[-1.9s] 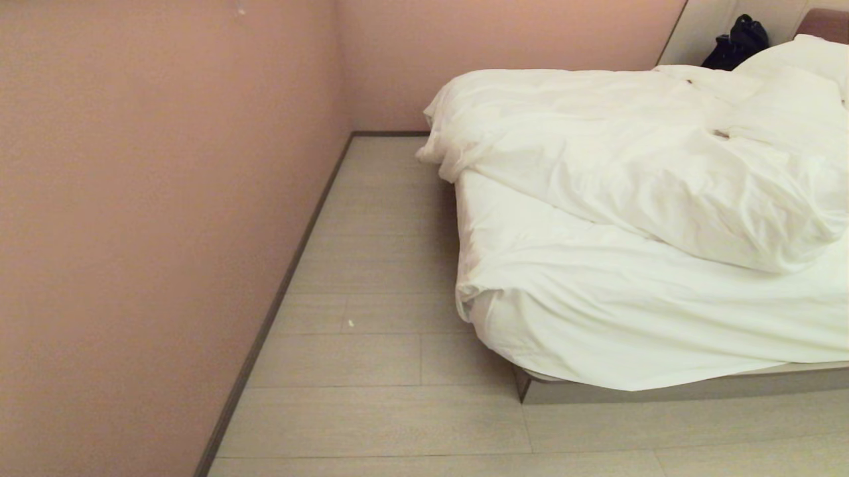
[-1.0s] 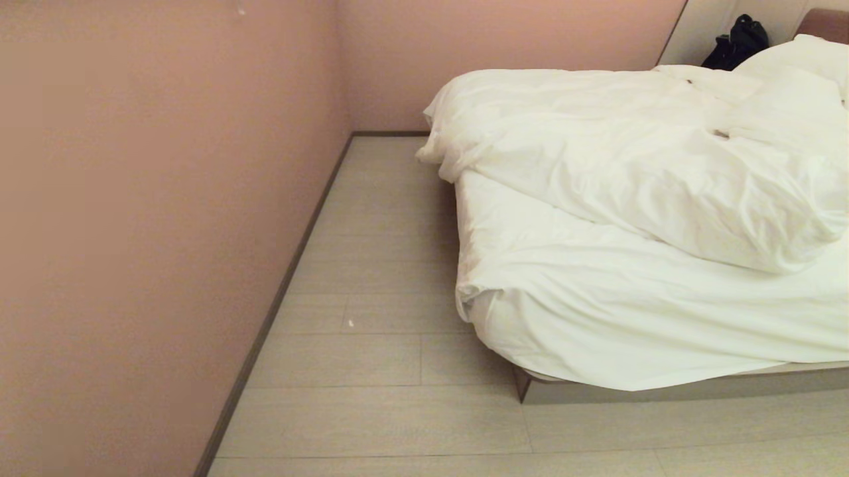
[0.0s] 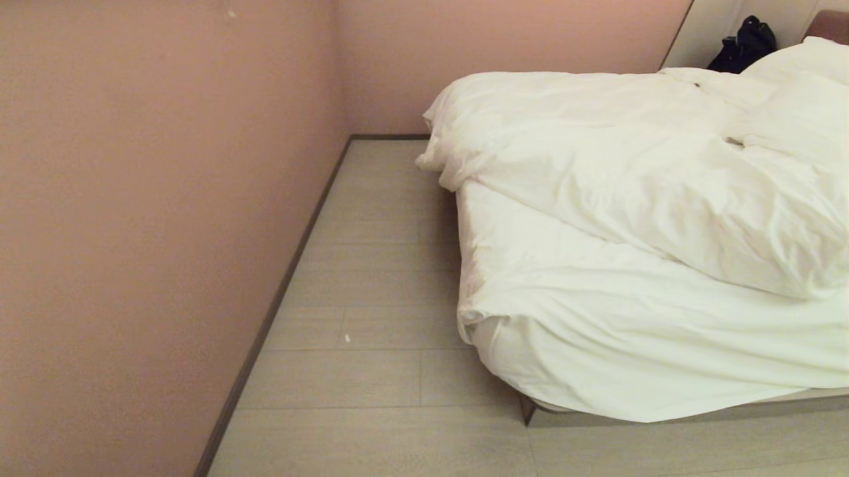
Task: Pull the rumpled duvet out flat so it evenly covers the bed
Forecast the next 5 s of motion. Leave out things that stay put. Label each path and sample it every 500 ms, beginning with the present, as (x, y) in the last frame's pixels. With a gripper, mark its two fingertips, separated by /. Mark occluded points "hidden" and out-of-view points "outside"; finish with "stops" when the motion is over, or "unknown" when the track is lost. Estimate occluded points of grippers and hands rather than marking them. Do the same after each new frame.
white duvet: (650, 167) (665, 183) (677, 199) (677, 199) (677, 199) (677, 199) (674, 200) (657, 206) (638, 212) (615, 217) (592, 222)

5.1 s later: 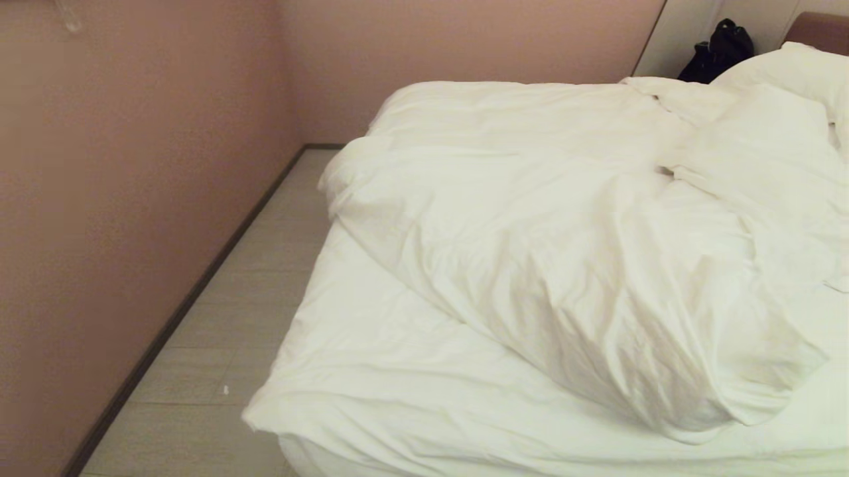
white duvet: (582, 223) (539, 223) (495, 224) (455, 223) (442, 223) stops
robot's left gripper: outside outside outside outside outside outside outside outside (41, 390)/(43, 391) (162, 273)/(164, 273) (248, 242)/(250, 242)

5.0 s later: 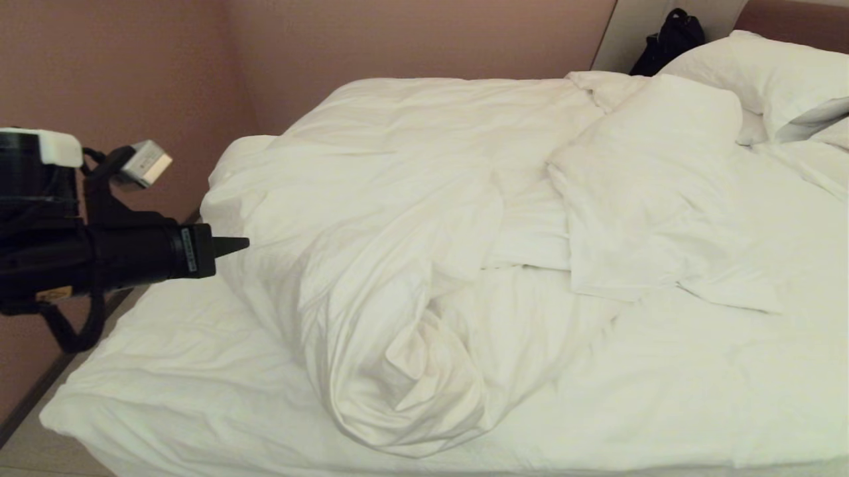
robot's left gripper: (248, 242)/(250, 242) (312, 244)/(313, 244) (337, 237)/(338, 237) (342, 240)/(343, 240) (331, 234)/(349, 237) (322, 234)/(359, 240) (326, 248)/(368, 258) (322, 272)/(366, 283) (317, 291)/(363, 301) (330, 305)/(373, 320) (333, 310)/(372, 323)

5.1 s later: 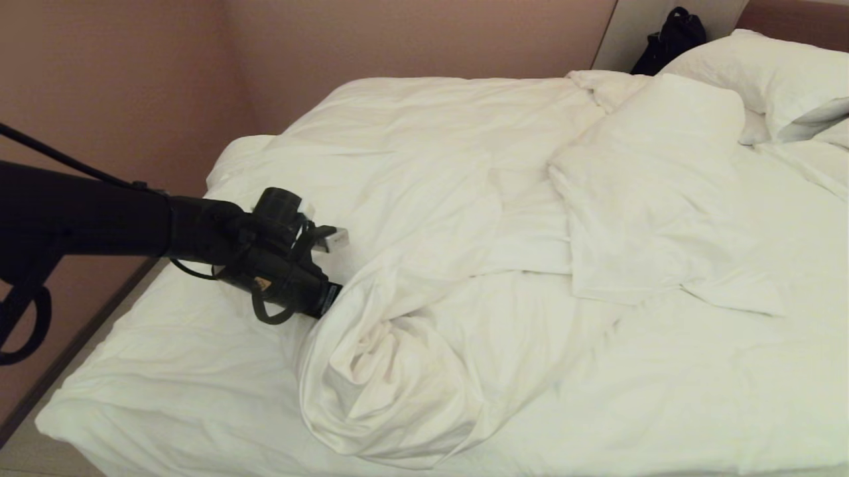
white duvet: (440, 229) (439, 231) (438, 233) (429, 240) (421, 247) (416, 252) stops
robot's left gripper: (337, 311)/(368, 322) (349, 314)/(351, 314) (337, 317)/(339, 318) (292, 329)/(294, 330) (257, 371)/(259, 372) (249, 405)/(251, 407) (241, 406)/(265, 418) (213, 352)/(262, 373) (166, 276)/(221, 295) (227, 239)/(229, 240) (291, 221)/(293, 221)

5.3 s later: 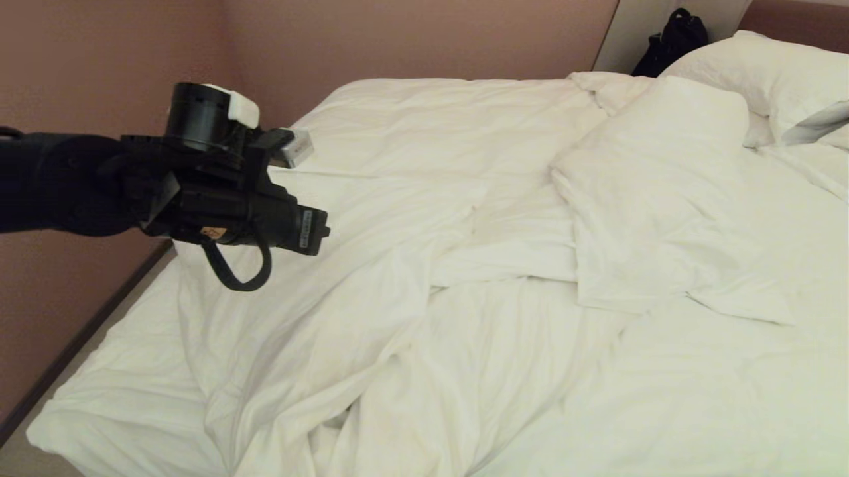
robot's left gripper: (328, 229)/(330, 229) (333, 255)/(335, 255) (339, 259)/(341, 260) (340, 257)/(341, 258) (345, 260)/(347, 260) (344, 256)/(358, 261) (326, 234)/(368, 246) (347, 256)/(393, 271) (358, 285)/(403, 301) (363, 293)/(398, 306) (374, 297)/(386, 301)

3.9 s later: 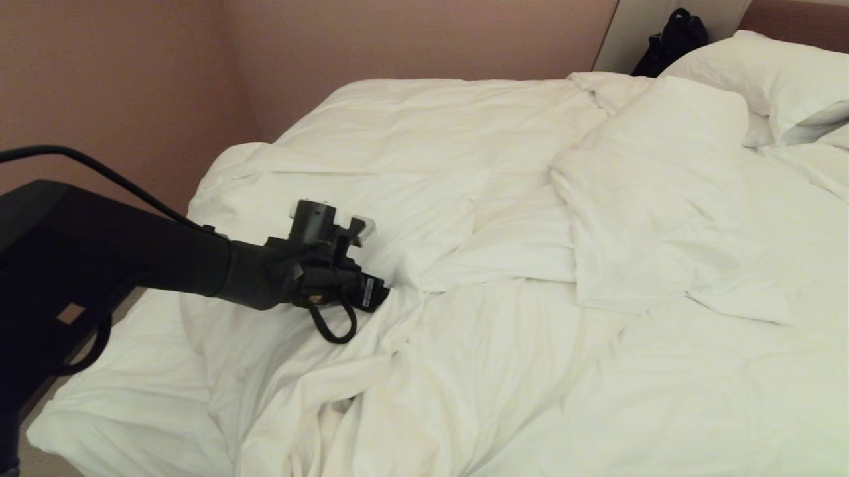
white duvet: (414, 256) (414, 256) (414, 256) (414, 256) (409, 260) (404, 264) (399, 269) (395, 271) (390, 268) stops
robot's left gripper: (358, 282)/(402, 298) (362, 292)/(400, 307) (371, 296)/(388, 302) (375, 291)/(379, 293) (325, 267)/(329, 268) (247, 285)/(253, 286) (234, 316)/(240, 317) (223, 329)/(230, 329) (222, 338)/(228, 339) (224, 344)/(228, 344) (227, 341)/(241, 343)

